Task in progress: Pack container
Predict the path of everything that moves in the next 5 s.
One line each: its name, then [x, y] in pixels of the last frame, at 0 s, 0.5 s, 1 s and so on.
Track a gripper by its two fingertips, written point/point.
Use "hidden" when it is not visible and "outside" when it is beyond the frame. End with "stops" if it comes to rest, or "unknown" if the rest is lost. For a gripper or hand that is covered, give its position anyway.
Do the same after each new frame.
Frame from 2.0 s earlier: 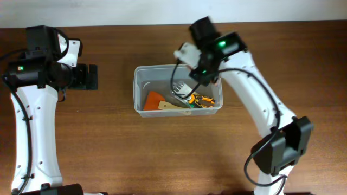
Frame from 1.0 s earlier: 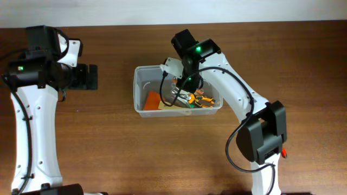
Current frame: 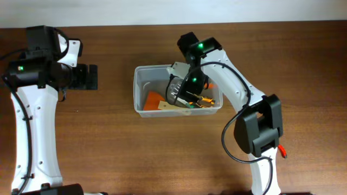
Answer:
robot's right gripper: [187, 101]/[197, 81] [217, 77]/[238, 53] [256, 99]/[290, 93] [250, 118]/[281, 118] [240, 124]/[266, 123] [249, 133]/[273, 147] [248, 122]/[262, 145] [254, 128]/[277, 142] [254, 139]/[281, 141] [253, 143]/[279, 147] [248, 147]/[273, 154]

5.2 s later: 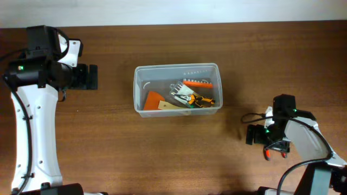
red-handled pliers: [274, 146] [273, 146] [272, 146] [269, 145] [265, 144] [263, 142] [267, 101] [231, 91] [199, 94] hidden hidden
robot's right gripper: [246, 142]/[271, 148] [242, 145]/[266, 149] [242, 143]/[266, 148] [244, 143]/[265, 146] [253, 143]/[257, 144] [254, 141]/[256, 142] [267, 94]/[268, 94] [219, 74]/[219, 74] [194, 88]/[194, 88] [187, 90]/[189, 89] [182, 97]/[191, 87]

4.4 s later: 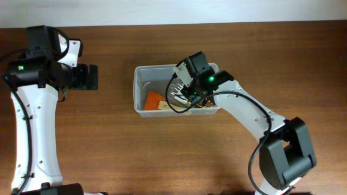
robot's right gripper: [188, 89]/[189, 87] [184, 96]/[190, 89] [187, 62]/[210, 44] [276, 58]/[318, 58] [264, 106]/[299, 106] [260, 124]/[293, 121] [276, 129]/[311, 131] [277, 116]/[312, 119] [265, 110]/[296, 111] [258, 112]/[287, 114] [252, 117]/[279, 120]

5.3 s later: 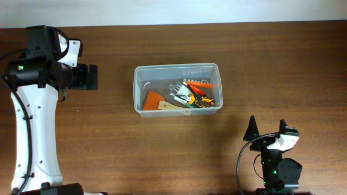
robot's left gripper: [64, 76]/[95, 77] [64, 76]/[95, 77] [61, 75]/[94, 76] [67, 87]/[106, 90] [83, 106]/[115, 107] [74, 120]/[106, 117] [79, 124]/[106, 119] [82, 127]/[109, 121] stops

